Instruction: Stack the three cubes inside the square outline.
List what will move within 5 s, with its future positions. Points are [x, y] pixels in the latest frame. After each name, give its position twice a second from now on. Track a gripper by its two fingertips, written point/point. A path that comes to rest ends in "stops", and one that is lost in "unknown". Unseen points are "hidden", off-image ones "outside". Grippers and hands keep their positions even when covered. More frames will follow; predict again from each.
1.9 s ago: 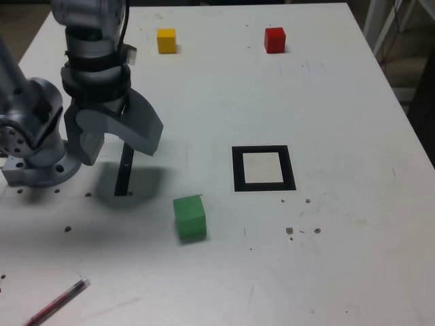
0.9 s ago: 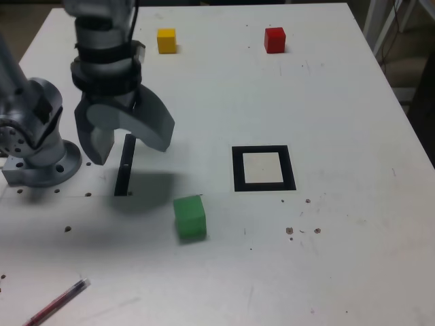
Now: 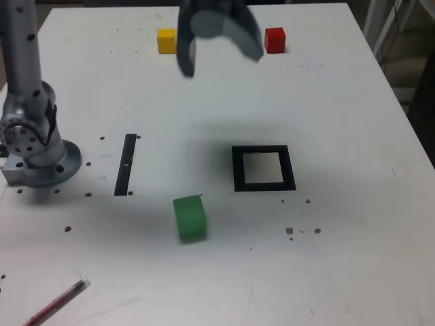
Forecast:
red cube: [275, 40] [275, 40] [275, 40] [275, 40] [275, 40] [275, 40] [275, 40] [277, 39] [278, 44] [269, 65] [261, 98]
gripper: [256, 72]/[195, 64] [285, 31]/[232, 25] [296, 22]/[249, 19] [294, 39]/[253, 37] [304, 42]/[267, 41] [292, 44]/[264, 44] [289, 43]/[267, 43] [285, 45]/[273, 45] [289, 43]/[275, 42] [282, 62]/[266, 59] [265, 108]/[249, 106]

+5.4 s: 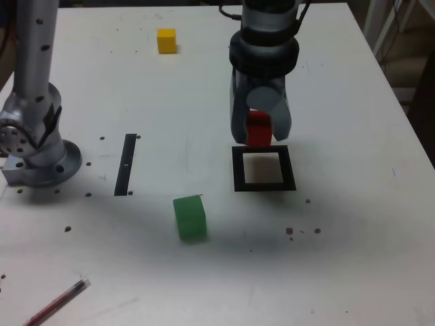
red cube: [258, 128] [258, 140] [263, 151] [263, 158] [264, 163] stops
gripper: [268, 136]/[251, 135] [269, 148]/[251, 148] [273, 159]/[255, 158] [278, 168]/[252, 167] [298, 165]/[250, 164] [289, 123]/[228, 123] [230, 72]/[175, 63] [200, 24]/[151, 17] [185, 28]/[142, 23] [181, 48]/[147, 43] [177, 54]/[156, 51]

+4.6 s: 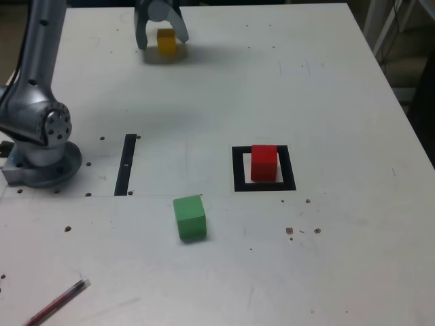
yellow cube: [167, 41] [164, 42] [171, 37] [192, 42] [238, 70] [262, 115] [262, 138] [262, 144] stops
gripper: [178, 50]/[148, 45] [175, 55]/[156, 52] [170, 47]/[159, 45] [193, 56]/[181, 54] [244, 81]/[230, 81] [274, 148]/[258, 146] [262, 155]/[247, 153] [269, 165]/[248, 161] [286, 167]/[247, 159] [308, 158]/[246, 148] [246, 138]/[179, 126]

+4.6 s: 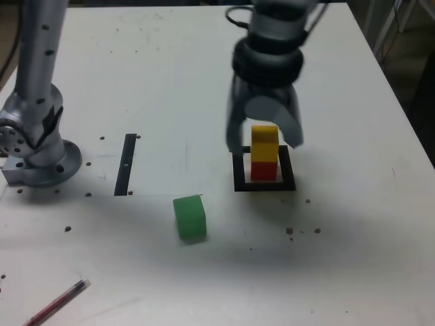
green cube: [190, 217] [190, 217] [190, 217] [190, 217] [190, 217] [190, 217] [189, 200] [188, 179] [187, 158] [208, 142] [234, 128]
gripper: [303, 152]/[240, 143] [227, 143]/[160, 131] [219, 187]/[149, 179] [222, 221]/[155, 218] [223, 236]/[166, 234] [225, 229]/[176, 228] [201, 215]/[169, 214] [194, 215]/[174, 215] [187, 170]/[177, 170] [219, 97]/[209, 97] [255, 104]/[245, 103]

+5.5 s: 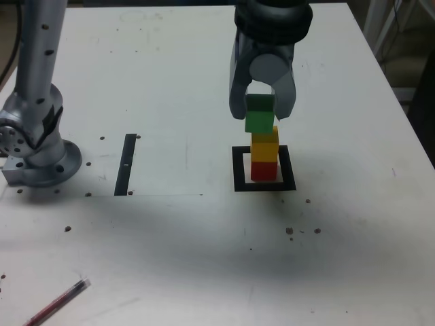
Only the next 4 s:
green cube: [260, 113] [262, 116] [264, 119] [265, 123] stops
gripper: [259, 112]/[250, 110] [267, 115]/[251, 113] [277, 120]/[254, 117] [310, 125]/[251, 117] [306, 101]/[239, 96] [234, 78]/[163, 76] [182, 127]/[118, 121] [177, 142]/[116, 137] [170, 154]/[110, 148]

